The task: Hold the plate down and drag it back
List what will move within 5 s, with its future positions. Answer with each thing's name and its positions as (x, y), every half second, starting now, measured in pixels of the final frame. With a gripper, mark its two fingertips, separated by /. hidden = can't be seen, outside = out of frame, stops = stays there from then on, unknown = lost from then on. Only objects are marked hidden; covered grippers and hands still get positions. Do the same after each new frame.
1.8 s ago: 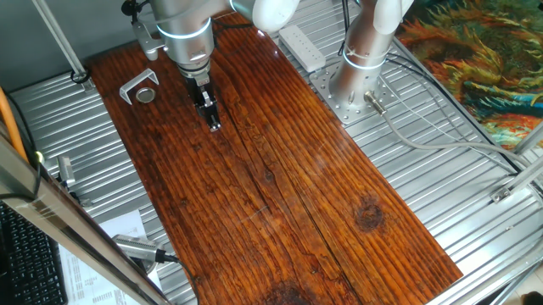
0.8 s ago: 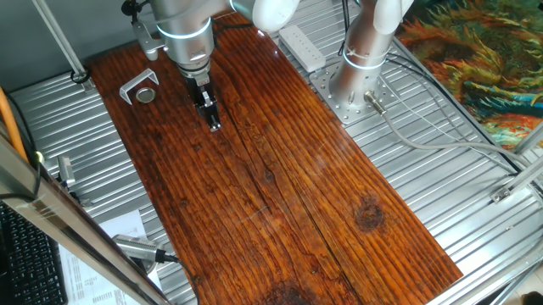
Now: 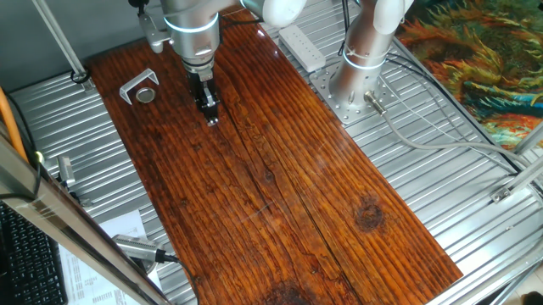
gripper: (211, 123)/(199, 102) (205, 117)/(202, 112) stops

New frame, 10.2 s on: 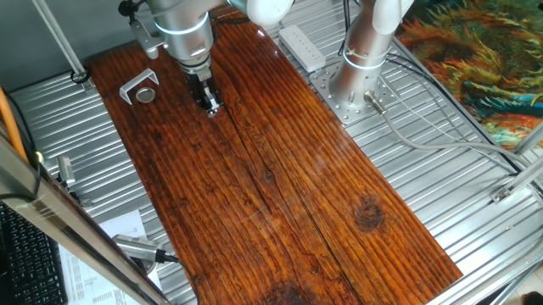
gripper: (209, 113)/(209, 113) (209, 113)/(209, 113) (207, 116)/(207, 116) (203, 118)/(203, 118) (202, 116)/(202, 116) (201, 115)/(201, 115) (200, 113)/(200, 113) (194, 109)/(194, 109) (188, 108)/(188, 108) (185, 104)/(185, 104) (185, 103)/(185, 103)

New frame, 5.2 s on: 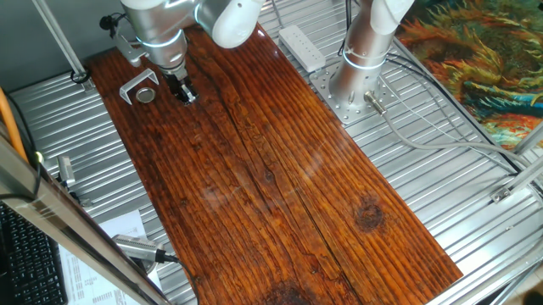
gripper: (185, 103)/(185, 103) (184, 102)/(184, 102) (184, 103)/(184, 103) (184, 102)/(184, 102) (178, 98)/(178, 98) (169, 94)/(169, 94) (164, 93)/(164, 93) (162, 92)/(162, 92) (162, 93)/(159, 90) (156, 92)/(156, 92) (151, 94)/(151, 94)

